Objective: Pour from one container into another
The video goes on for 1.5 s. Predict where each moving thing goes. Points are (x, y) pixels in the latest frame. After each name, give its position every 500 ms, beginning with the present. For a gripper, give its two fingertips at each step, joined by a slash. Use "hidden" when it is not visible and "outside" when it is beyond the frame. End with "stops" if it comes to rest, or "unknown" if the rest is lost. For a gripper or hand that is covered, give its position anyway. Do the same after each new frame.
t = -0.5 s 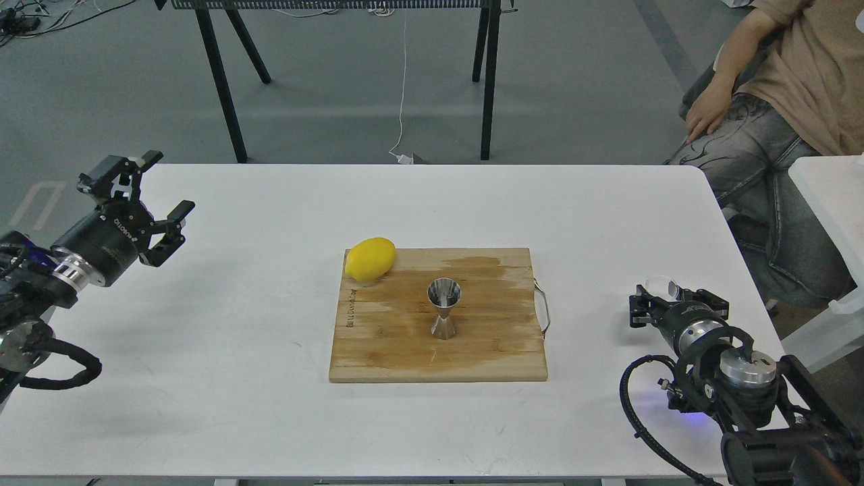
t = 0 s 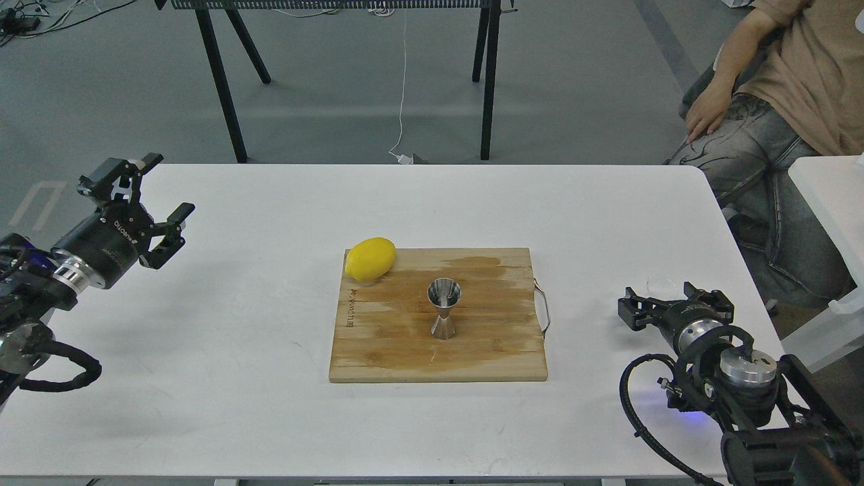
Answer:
robot's right gripper: (687, 286)/(633, 290) (692, 261)/(636, 267) (729, 133)/(667, 166) (723, 169)/(665, 198)

